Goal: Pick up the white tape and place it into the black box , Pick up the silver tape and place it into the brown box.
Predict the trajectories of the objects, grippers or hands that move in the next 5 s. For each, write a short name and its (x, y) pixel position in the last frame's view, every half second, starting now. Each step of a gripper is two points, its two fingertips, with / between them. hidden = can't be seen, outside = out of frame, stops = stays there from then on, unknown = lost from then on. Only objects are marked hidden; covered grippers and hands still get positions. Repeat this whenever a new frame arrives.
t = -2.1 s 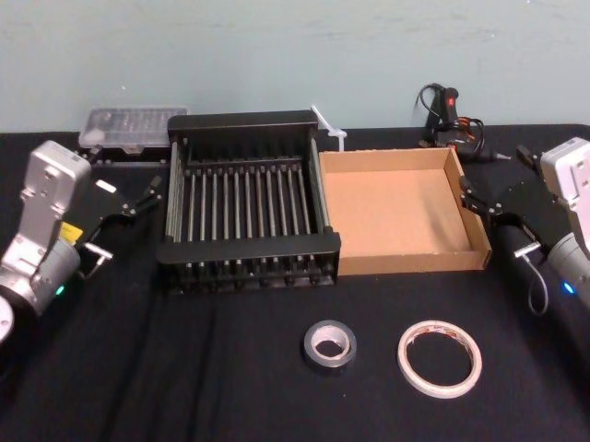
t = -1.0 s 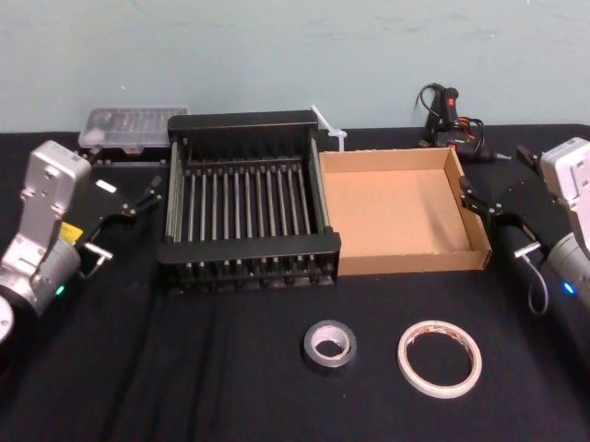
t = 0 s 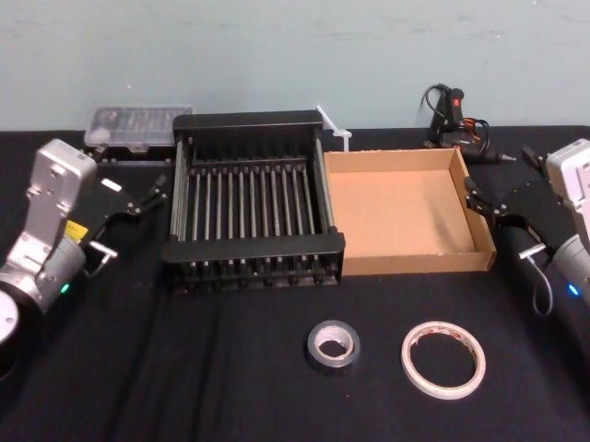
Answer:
robot's right gripper: (468, 178)/(522, 151) (468, 175)/(523, 148) (470, 188)/(522, 160) (460, 230)/(508, 199) (446, 284)/(487, 249) (437, 318)/(474, 282) (429, 333)/(463, 295) (427, 338)/(460, 300) (427, 341)/(460, 303) stops

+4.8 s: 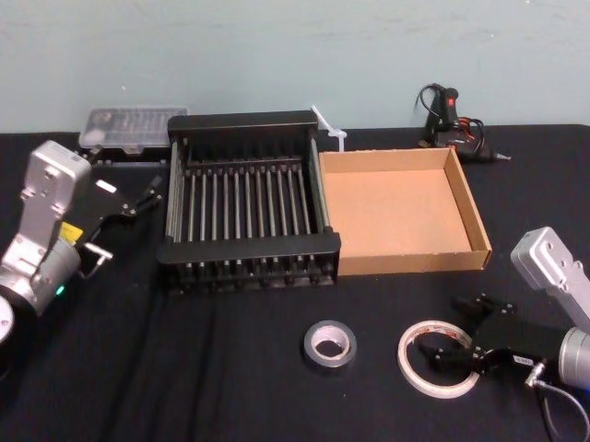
white tape roll: (441, 359) (441, 359) (440, 359) (437, 358) (434, 357) (431, 341) (429, 322) (424, 271) (410, 222) (381, 194) (340, 186)
robot's right gripper: (428, 344)/(460, 305) (428, 343)/(459, 306) (434, 334)/(453, 313) (445, 327)/(449, 322) (445, 326)/(449, 322) (444, 325)/(448, 320) (438, 292)/(442, 288) (436, 242)/(441, 238) (425, 194)/(430, 189) (396, 167)/(400, 163) (353, 151)/(357, 147)

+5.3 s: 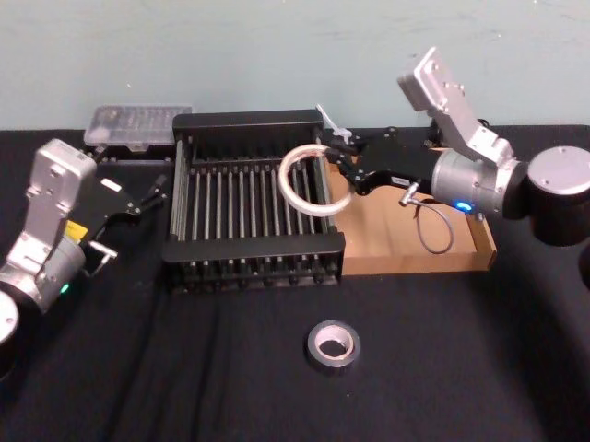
white tape roll: (316, 180) (287, 180) (273, 182) (271, 190) (272, 221) stops
robot's right gripper: (328, 151)/(332, 146) (297, 152)/(301, 147) (284, 154)/(288, 149) (285, 154)/(288, 149) (277, 160)/(290, 142) (270, 169)/(297, 134) (269, 171)/(299, 132) (277, 169)/(308, 130) (311, 186)/(343, 145) (344, 229)/(375, 186) (341, 289)/(367, 243)

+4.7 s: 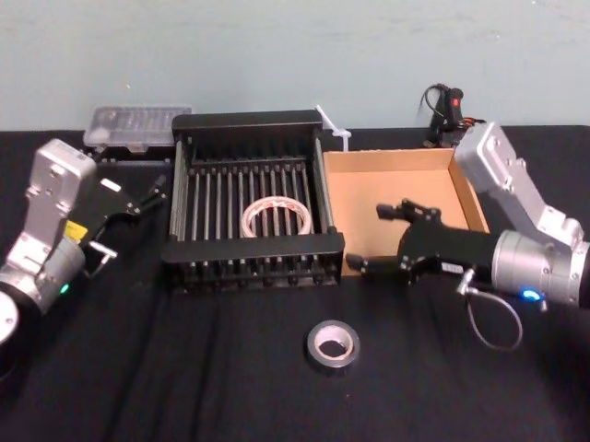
silver tape roll: (331, 347) (331, 347) (331, 347) (331, 347) (331, 347) (331, 347) (331, 347) (334, 346) (337, 343) (338, 344) (349, 333)
robot's right gripper: (346, 254)/(376, 211) (337, 306)/(361, 259) (333, 333)/(354, 286) (329, 340)/(350, 294) (327, 343)/(348, 298) (326, 343)/(347, 298) (327, 342)/(347, 299) (330, 333)/(342, 307) (337, 323)/(341, 316) (337, 323)/(341, 316) (344, 318)/(347, 310)

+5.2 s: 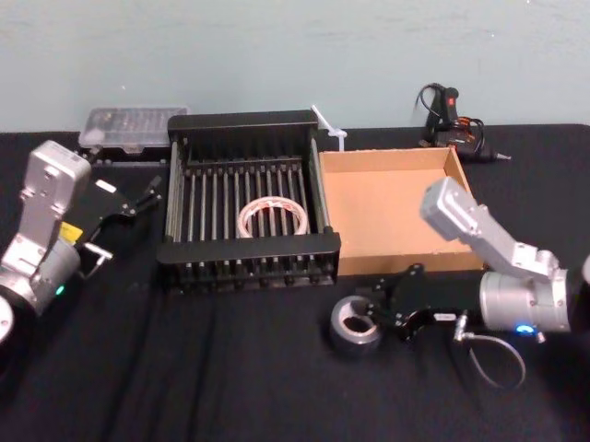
silver tape roll: (356, 325) (393, 269) (404, 233) (406, 211) (406, 217) (406, 224) stops
robot's right gripper: (356, 305)/(360, 297) (396, 251)/(401, 245) (411, 217)/(418, 212) (415, 196)/(422, 192) (415, 189)/(422, 185) (410, 192)/(423, 183) (401, 199)/(430, 178) (397, 202)/(435, 176) (404, 188)/(445, 161) (448, 151)/(505, 129) (474, 162)/(534, 146)

